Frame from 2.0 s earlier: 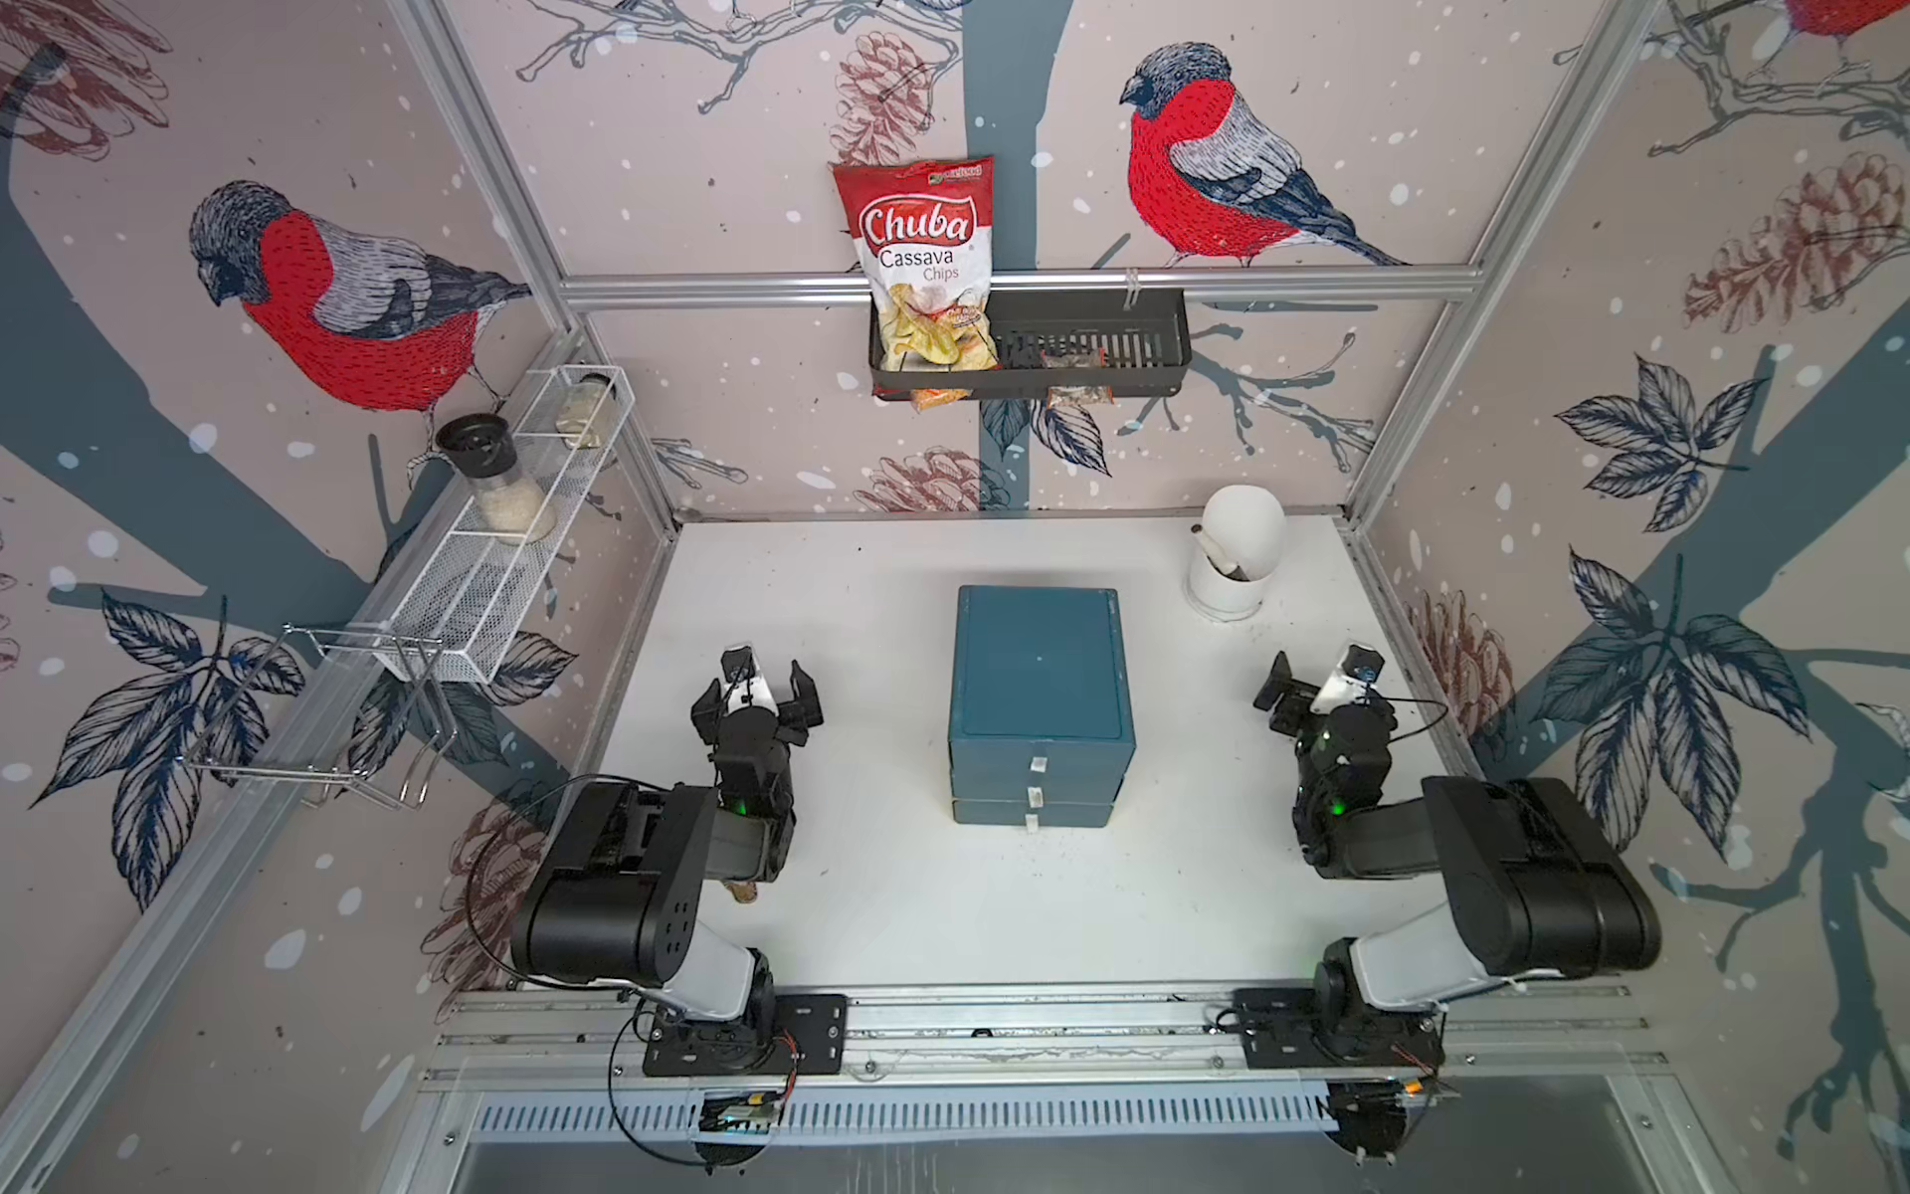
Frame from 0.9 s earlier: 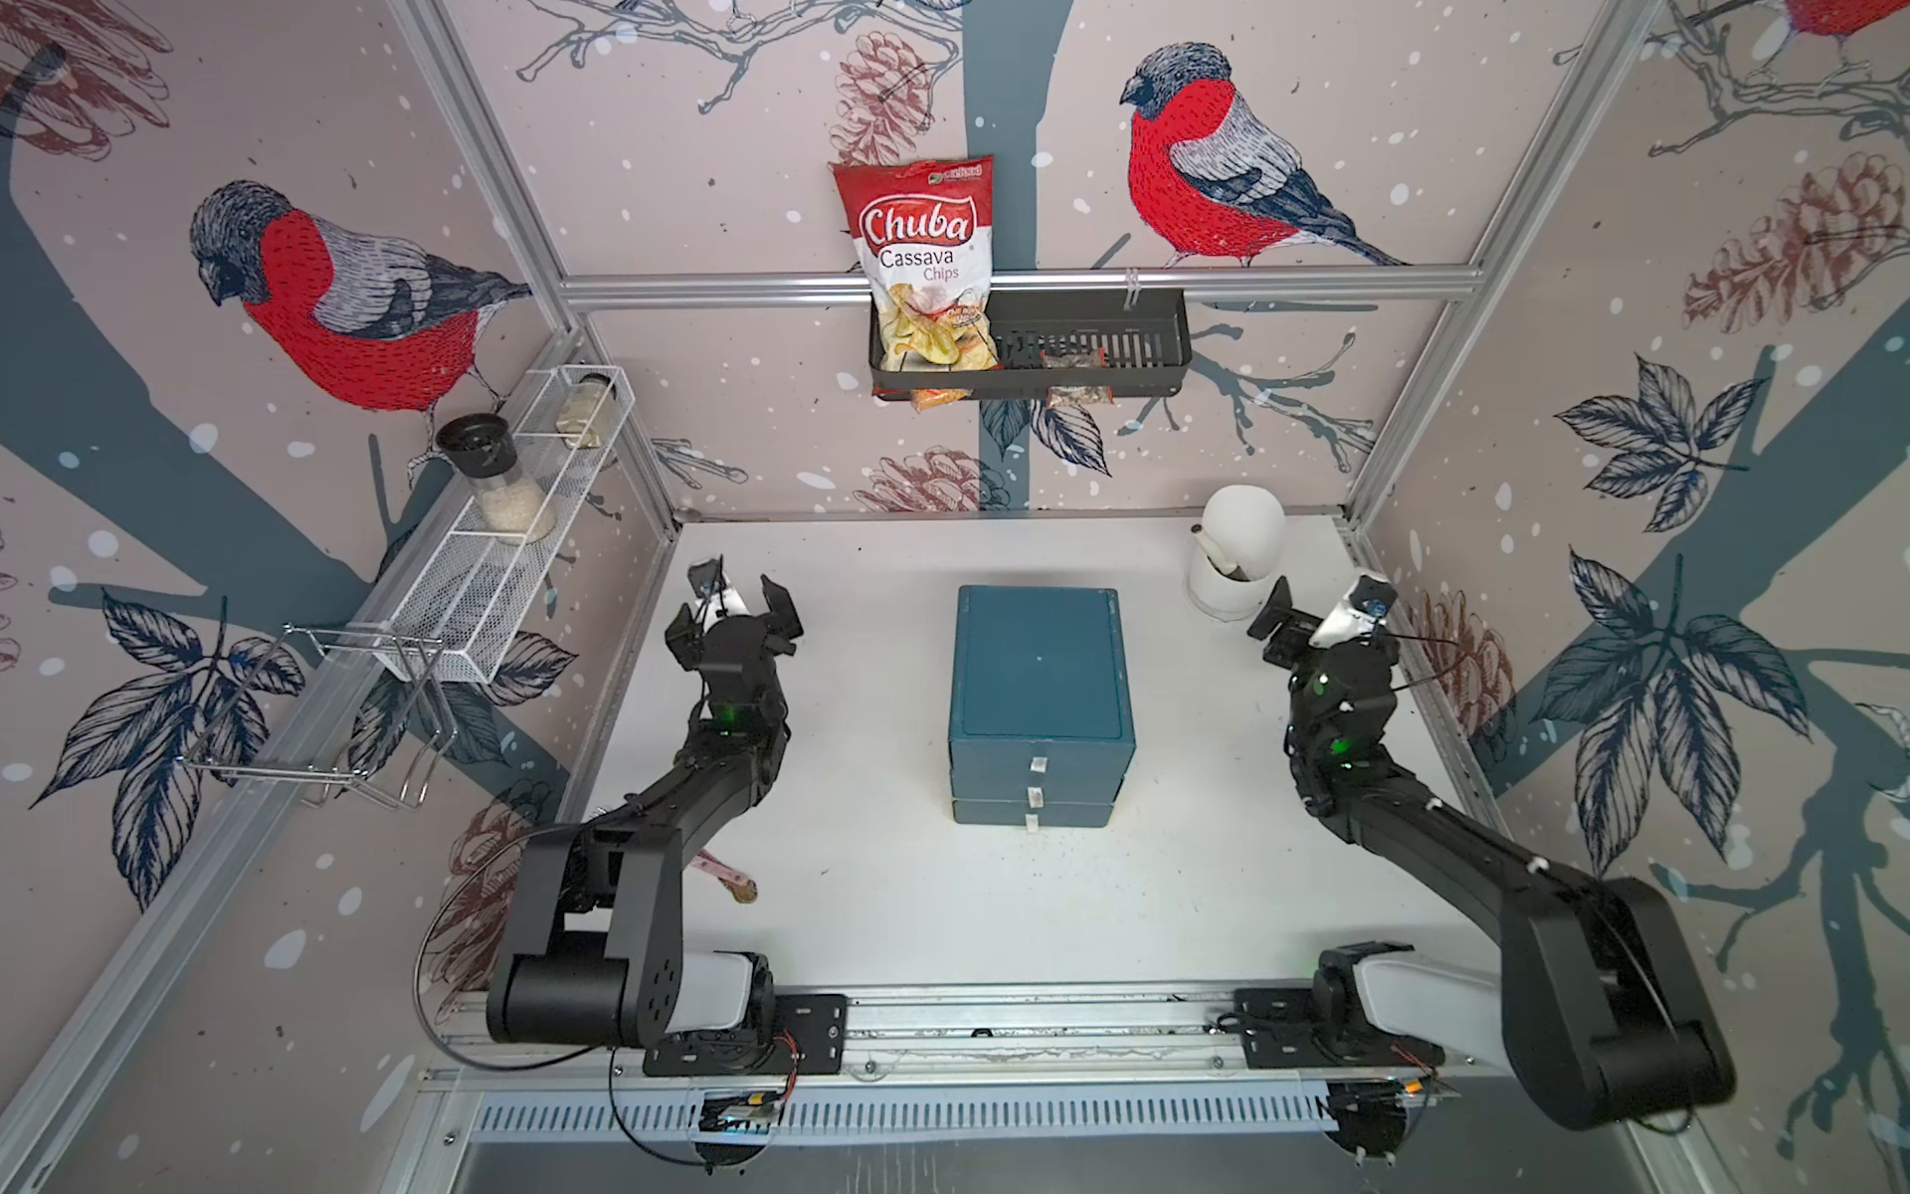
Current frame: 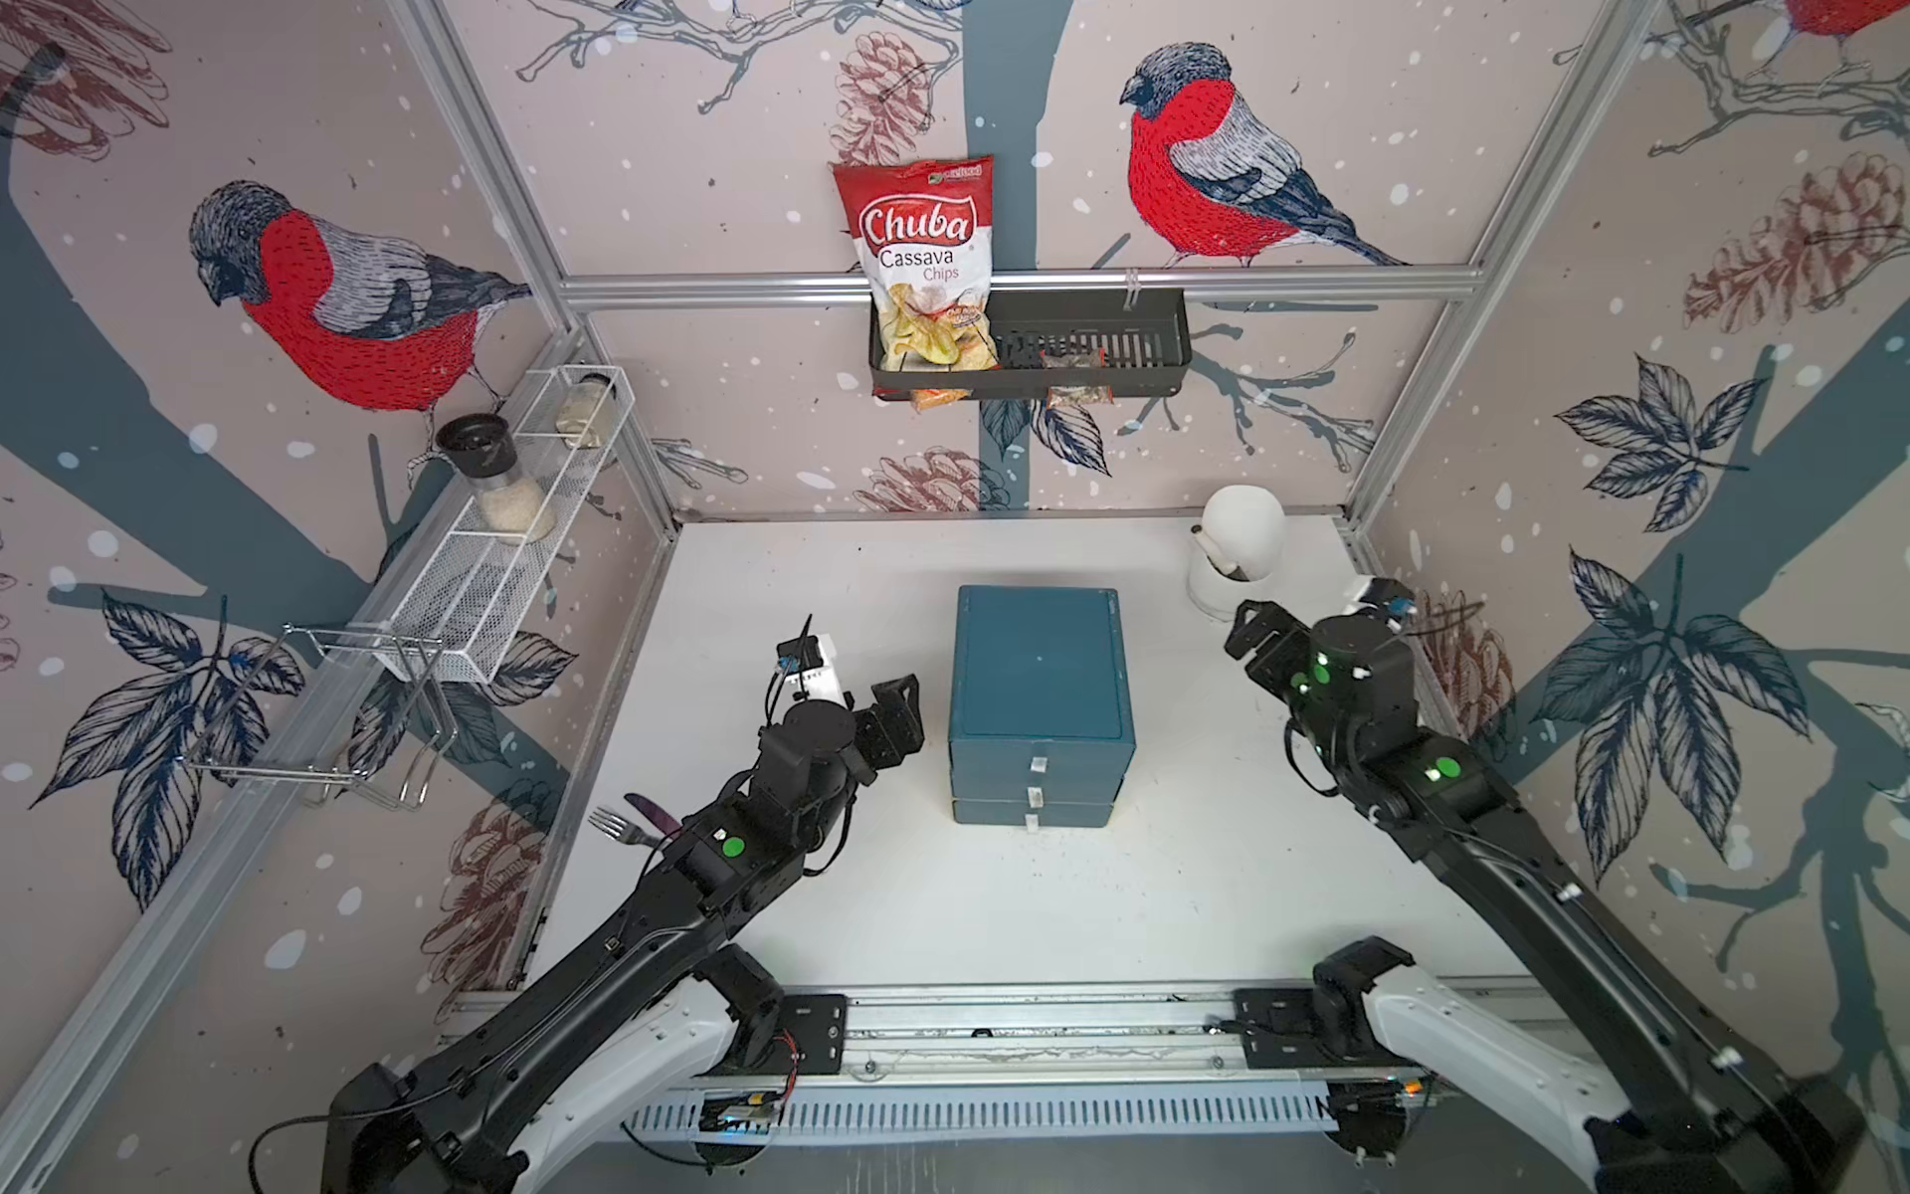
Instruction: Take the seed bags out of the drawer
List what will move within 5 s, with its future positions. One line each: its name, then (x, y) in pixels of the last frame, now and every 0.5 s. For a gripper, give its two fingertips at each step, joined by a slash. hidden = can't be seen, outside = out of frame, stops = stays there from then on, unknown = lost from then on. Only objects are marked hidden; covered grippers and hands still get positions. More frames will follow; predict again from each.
robot's left gripper: (852, 694)/(913, 679) (857, 707)/(918, 694) (849, 716)/(912, 701) (859, 723)/(920, 708) (890, 723)/(947, 712) (898, 684)/(954, 671) (930, 682)/(977, 674) (931, 695)/(970, 690) (932, 702)/(967, 699) stops
robot's right gripper: (1241, 605)/(1304, 647) (1111, 620)/(1186, 637) (1091, 637)/(1167, 649) (1095, 649)/(1171, 661) (1082, 656)/(1156, 666) (1068, 675)/(1141, 676) (1018, 800)/(1087, 785) (1022, 774)/(1069, 772) (1027, 767)/(1054, 767) (1033, 765)/(1037, 765) (1029, 805)/(1033, 804)

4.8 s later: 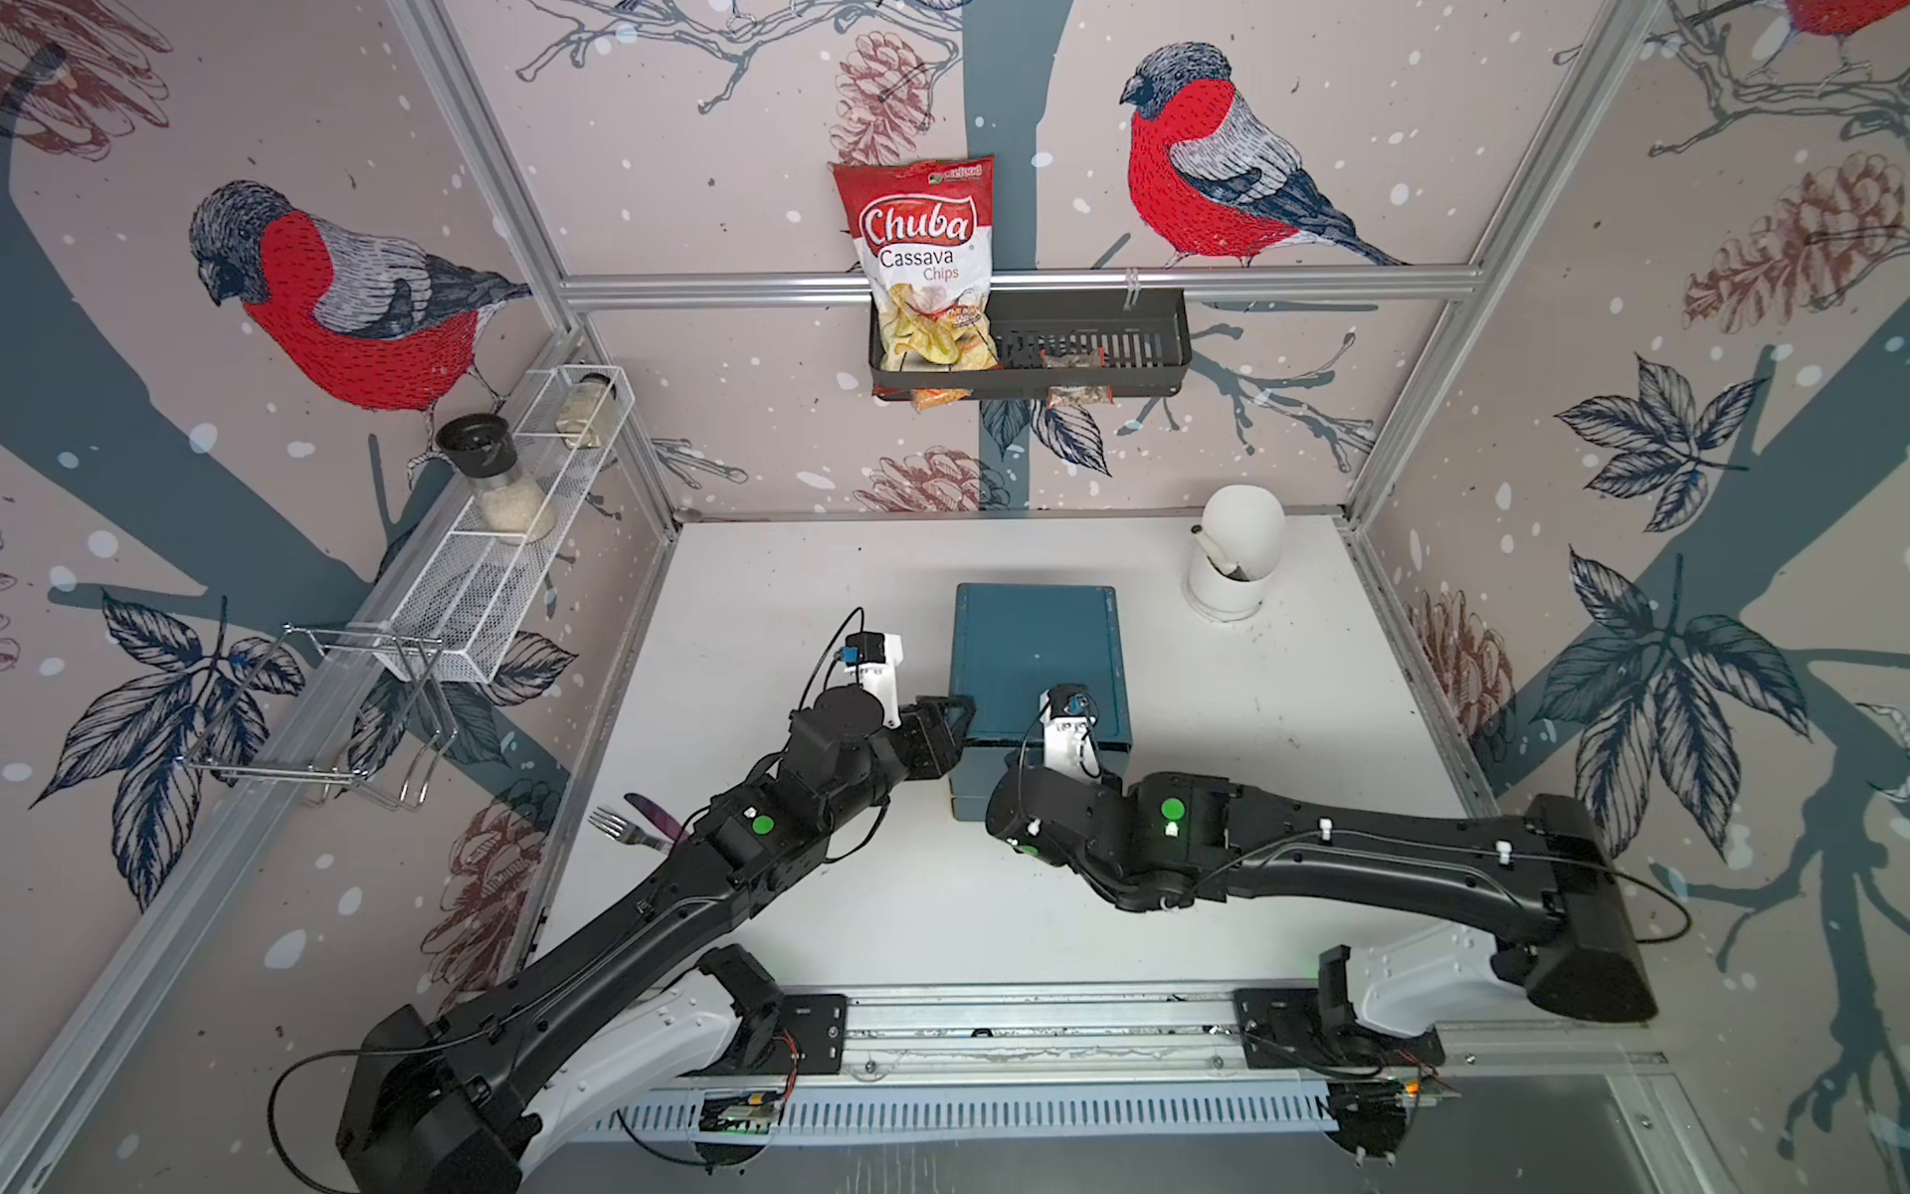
upper teal drawer: (1038, 755) (1042, 785) (1046, 809) (1038, 805) (1036, 786) (1036, 782) (1033, 787) (1038, 806) stops
robot's right gripper: (1028, 781)/(1032, 780) (1041, 857)/(1045, 856) (1045, 901)/(1049, 901) (1031, 901)/(1101, 880) (1040, 794)/(1103, 792) (1103, 756)/(1149, 761) (1122, 784)/(1126, 784) (1134, 820)/(1137, 820) (1136, 832)/(1140, 832) (1132, 774)/(1193, 782) (1121, 683)/(1139, 687)

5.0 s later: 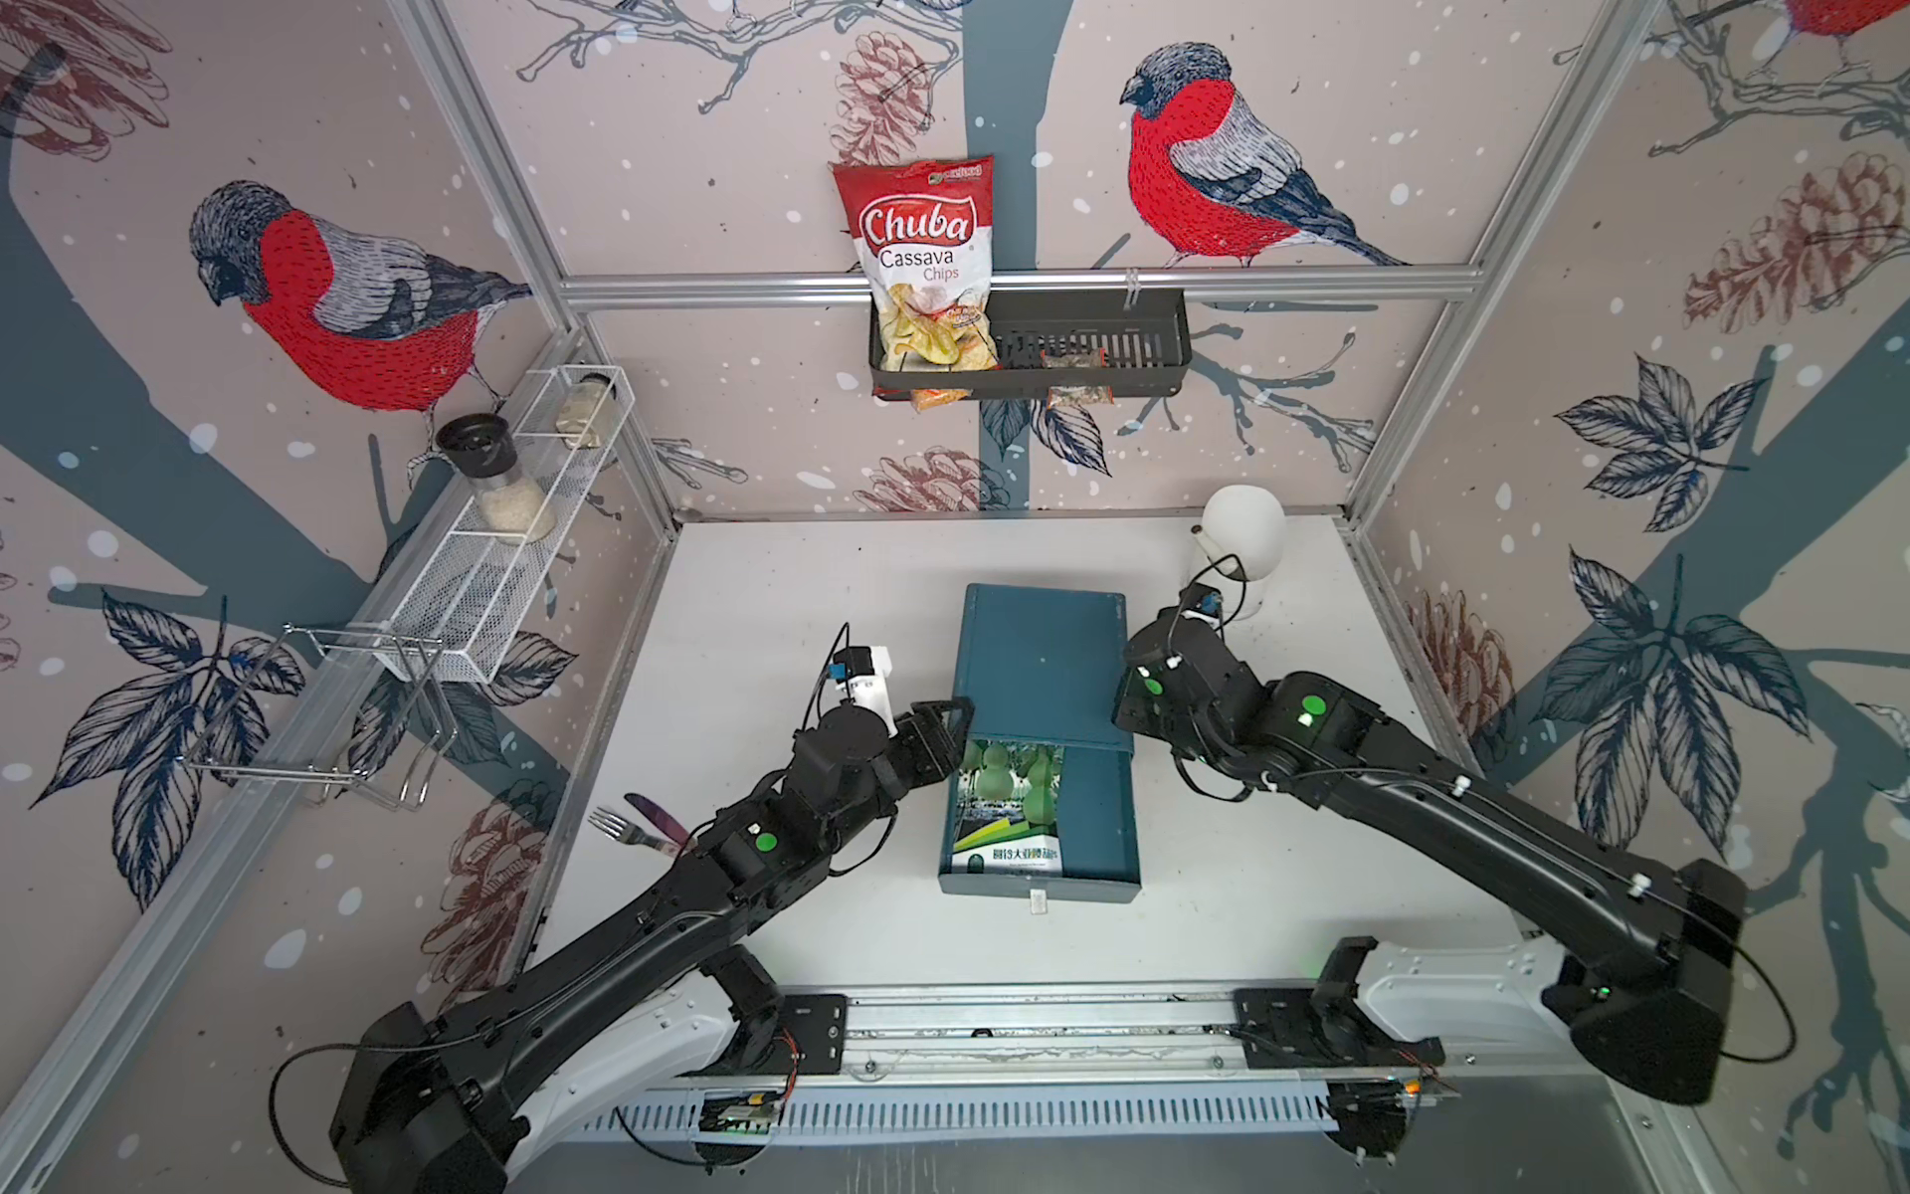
green seed bag: (1006, 806) (1024, 797) (1024, 797) (1020, 799) (1018, 796) (1024, 809) (1059, 811) (1196, 738) (1311, 756) (1301, 761) (1291, 766)
robot's left gripper: (940, 717)/(971, 707) (940, 715)/(966, 706) (934, 706)/(961, 697) (935, 705)/(961, 697) (935, 705)/(958, 699) (935, 703)/(954, 698) (938, 704)/(960, 698) (942, 707)/(967, 698) (946, 708)/(973, 697) (927, 715)/(967, 701) (924, 671)/(967, 658)
robot's right gripper: (1121, 683)/(1139, 687) (1074, 655)/(1114, 659) (1036, 776)/(1095, 769) (1010, 775)/(1057, 773) (1022, 768)/(1024, 768) (1037, 769)/(1039, 769) (1061, 810)/(1063, 810) (1250, 695)/(1252, 696) (1337, 767)/(1339, 769) (1305, 748)/(1350, 789) (1122, 788)/(1173, 786)

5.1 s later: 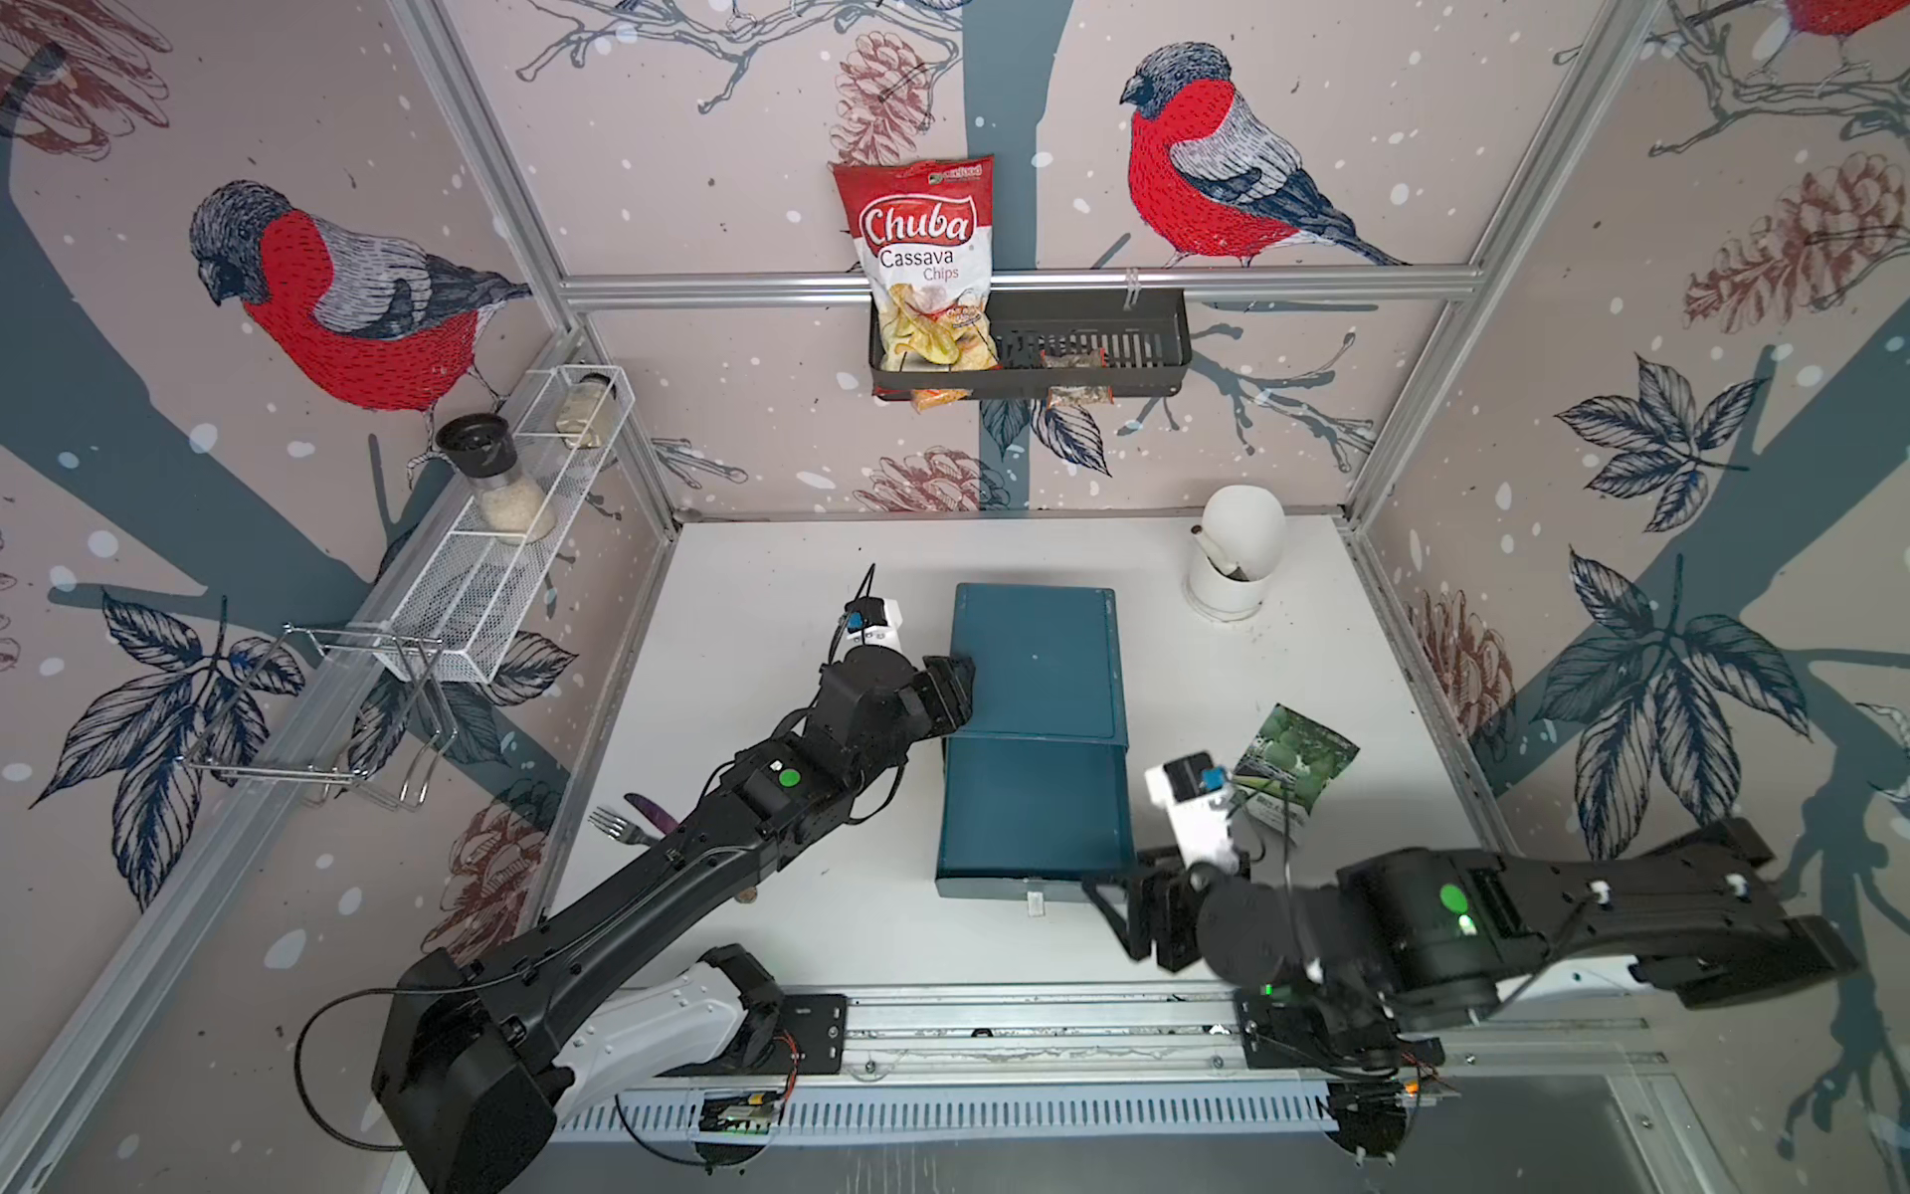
teal drawer cabinet: (1036, 678) (1024, 668) (1014, 660) stops
upper teal drawer: (1036, 818) (1041, 805) (1037, 777) (1021, 738) (1012, 723) (1015, 718) stops
robot's left gripper: (929, 674)/(970, 662) (934, 684)/(965, 675) (923, 688)/(953, 679) (924, 673)/(943, 670) (921, 668)/(934, 666) (929, 667)/(939, 666) (929, 672)/(937, 671) (928, 673)/(935, 672) (927, 675)/(934, 675) (925, 687)/(930, 687) (895, 692)/(931, 688)
robot's right gripper: (1085, 877)/(1137, 855) (1050, 929)/(1101, 906) (1038, 833)/(1067, 827) (1013, 770)/(1034, 766) (998, 735)/(1016, 733) (1028, 798)/(1091, 799) (1029, 785)/(1052, 791) (1020, 770)/(1037, 776) (1022, 766)/(1032, 770) (1029, 767)/(1029, 767) (1019, 785)/(1019, 785)

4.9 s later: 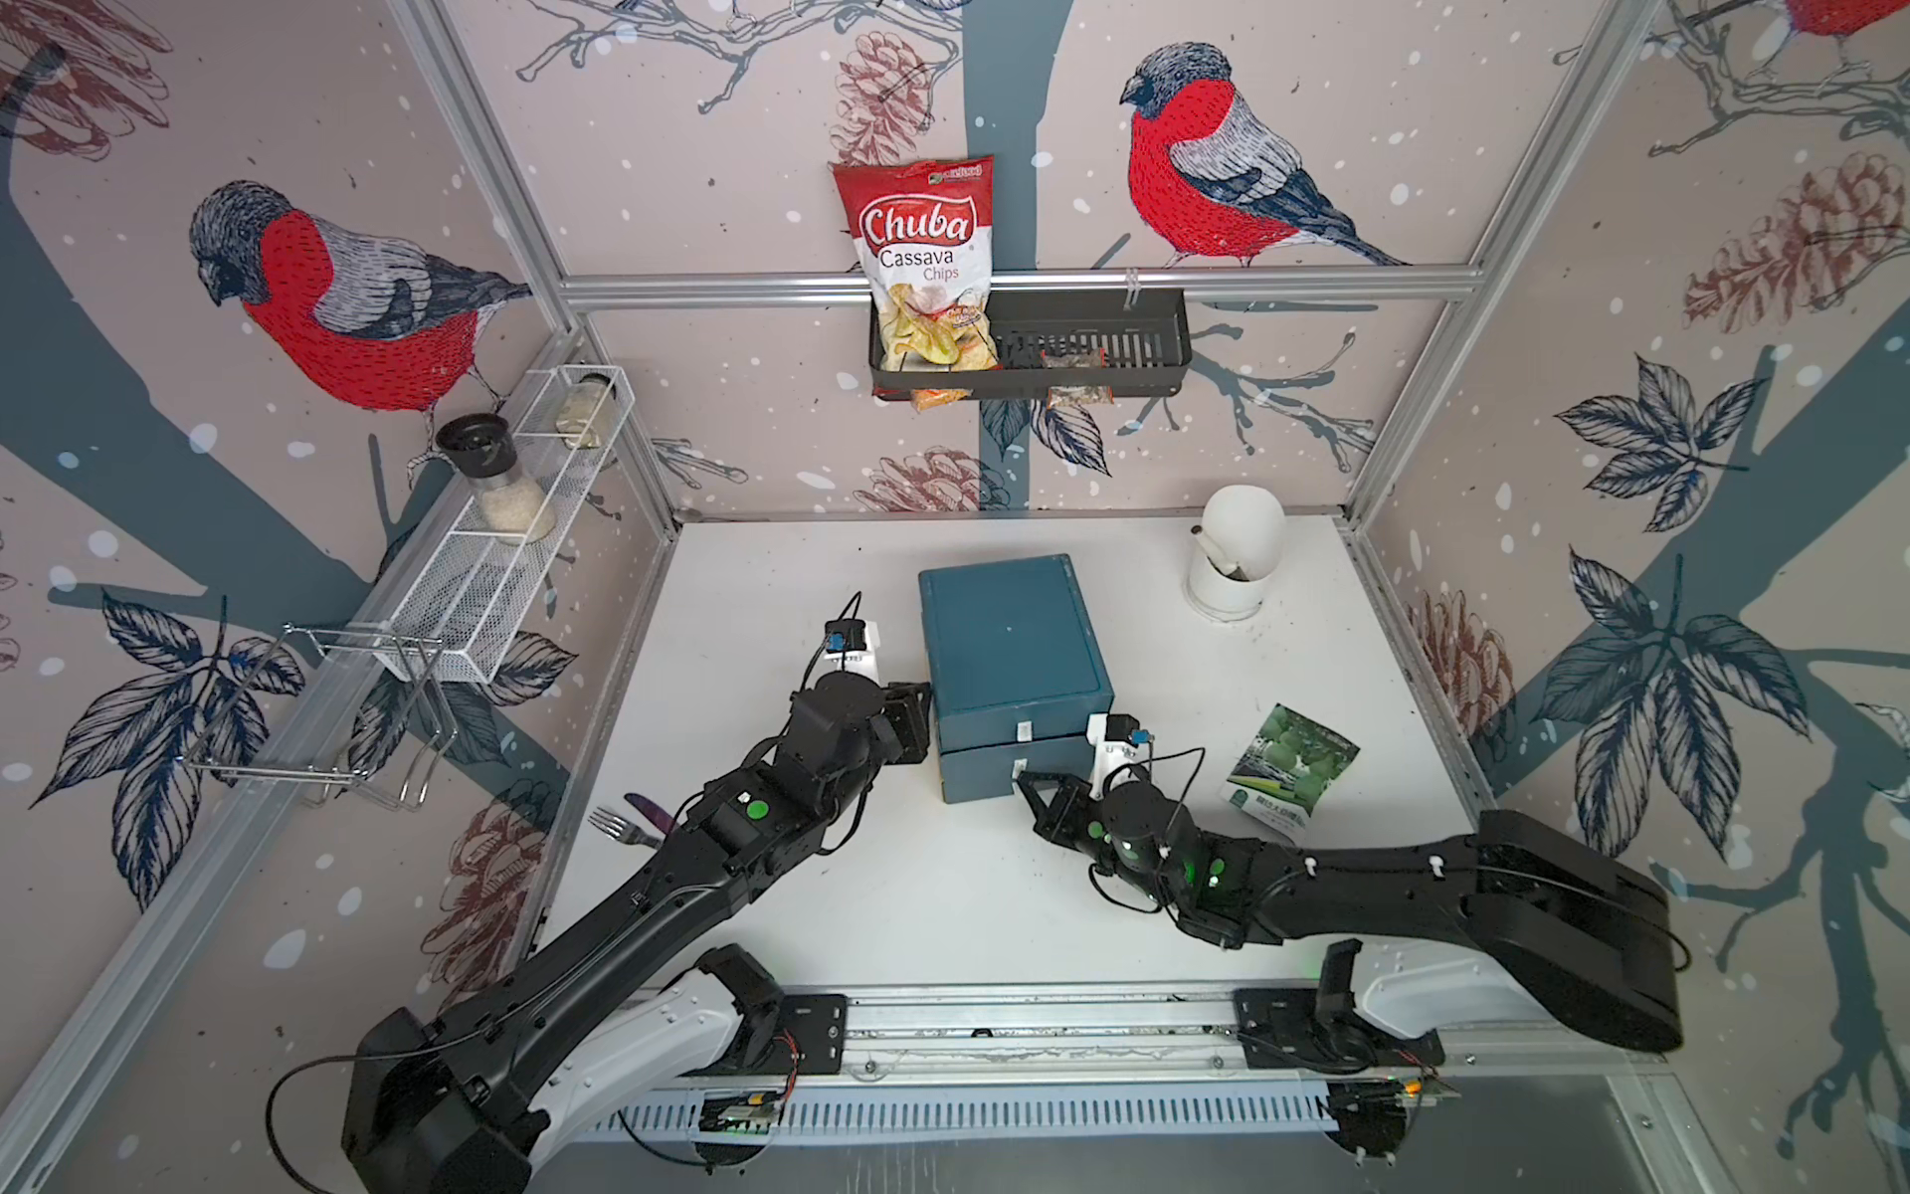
lower teal drawer: (1021, 755) (1030, 767) (1037, 797) (1044, 823) (1044, 837) (1036, 839) (1033, 837) (1034, 833) (1037, 829) stops
pink flower seed bag: hidden (1033, 743) (1038, 781) (1043, 813) (1043, 828) (1038, 830) (1030, 829) (1023, 826) stops
robot's left gripper: (899, 690)/(931, 687) (892, 693)/(938, 685) (910, 684)/(953, 674) (936, 689)/(968, 681) (938, 677)/(962, 670) (936, 669)/(955, 664) stops
robot's right gripper: (1019, 778)/(1020, 778) (1024, 808)/(1025, 809) (1040, 862)/(1042, 862) (1065, 918)/(1067, 918) (1061, 939)/(1063, 939) (1046, 837)/(1121, 838) (1019, 814)/(1091, 812) (1020, 814)/(1087, 816) (992, 811)/(1050, 811) (1023, 803)/(1083, 808) (1020, 801)/(1035, 803)

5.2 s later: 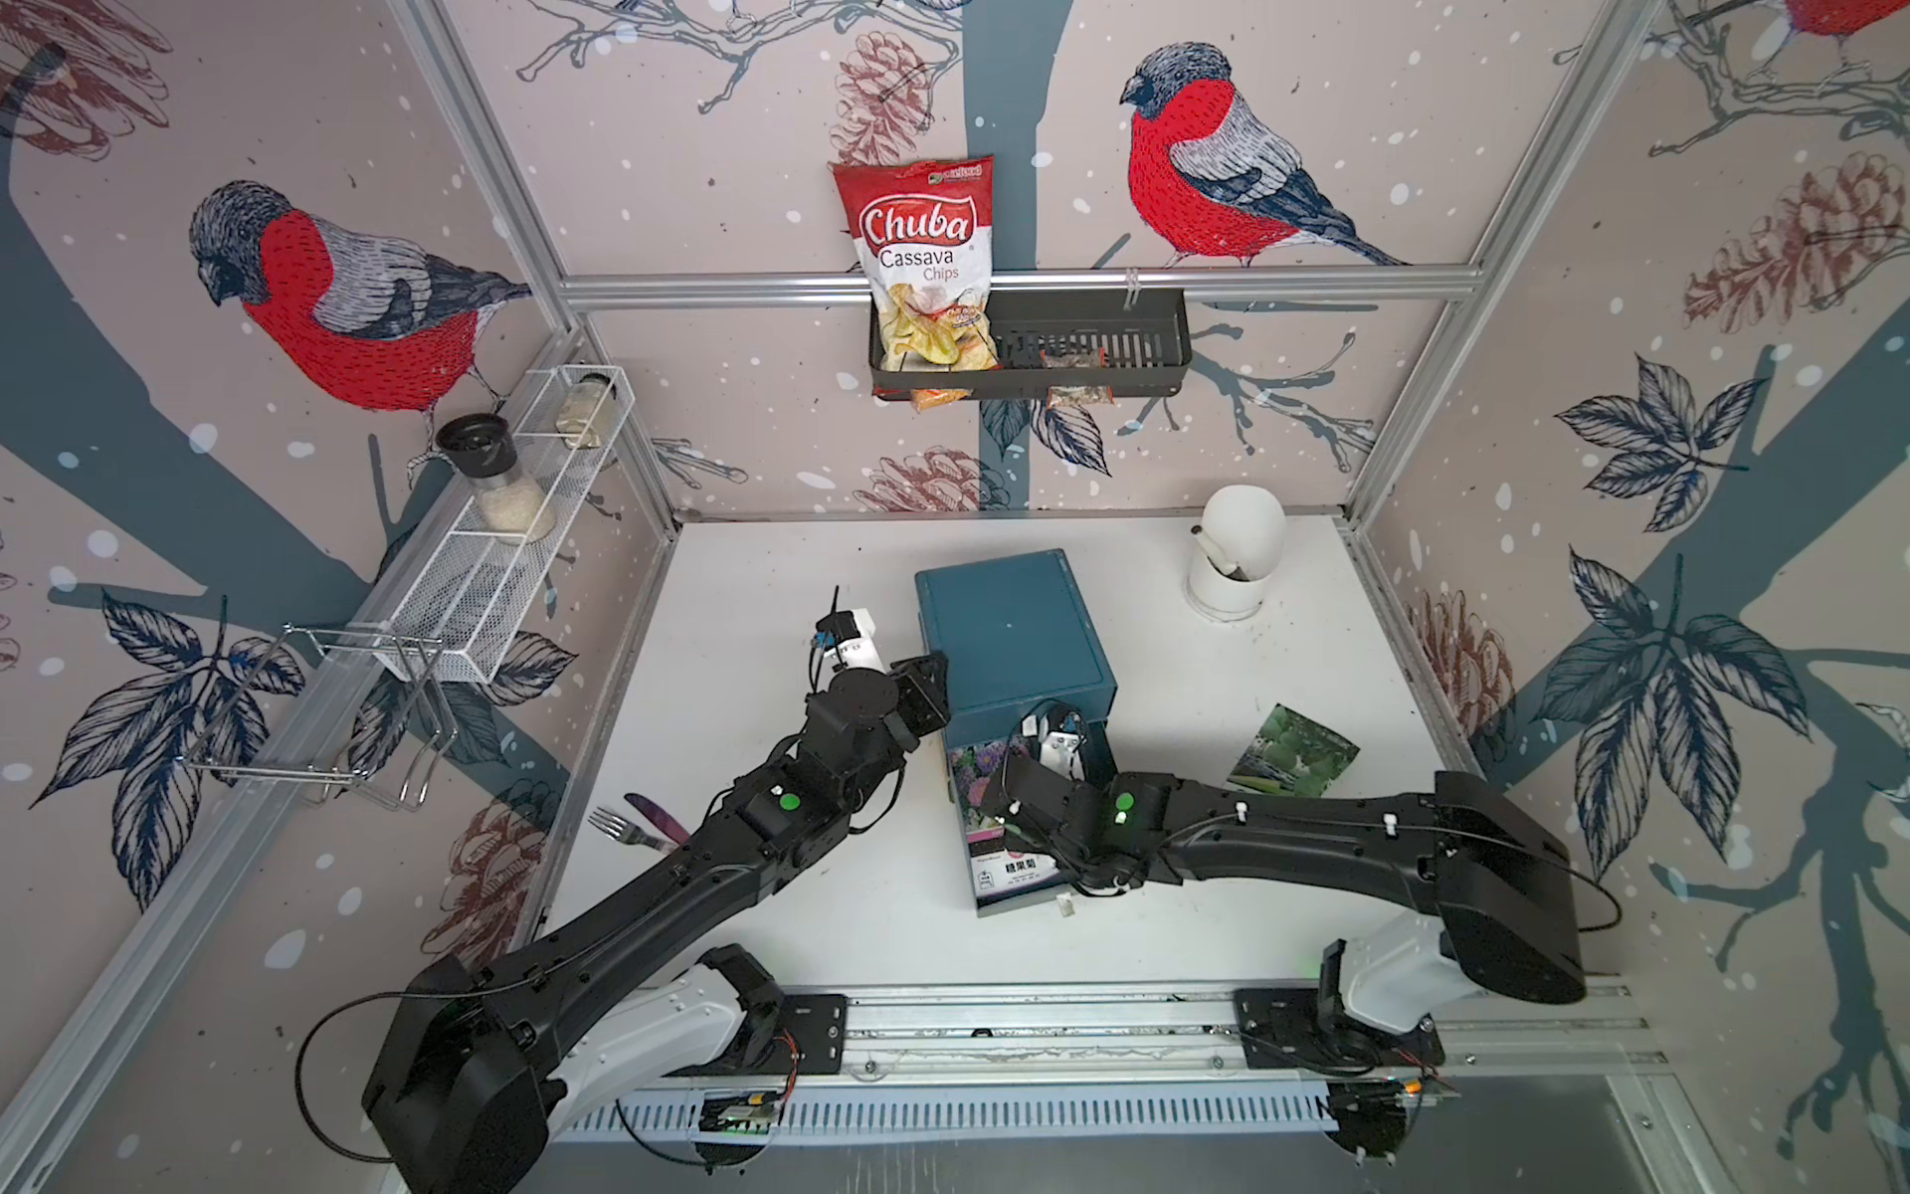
lower teal drawer: (1050, 821) (1050, 821) (1050, 821) (1050, 821) (1050, 821) (1050, 821) (1050, 821) (1050, 821) (1039, 824) (1011, 831) (991, 836)
green seed bag: (1289, 767) (1289, 767) (1289, 767) hidden (1289, 767) (1289, 768) (1300, 780) (1321, 799) (1329, 802) (1332, 791) (1334, 785)
pink flower seed bag: (1012, 821) (1017, 814) (1061, 795) (1179, 728) (1227, 736) (1214, 752) (1225, 749) (1242, 738) (1230, 730) stops
robot's right gripper: (1024, 803)/(1027, 803) (1023, 795)/(1025, 795) (1077, 804)/(1079, 804) (1221, 720)/(1224, 721) (1257, 743)/(1258, 745) (1235, 754)/(1237, 755) (1236, 748)/(1237, 749) (1284, 763)/(1286, 765) (1258, 745)/(1260, 746) (1211, 723)/(1260, 747) (1076, 894)/(1118, 882)

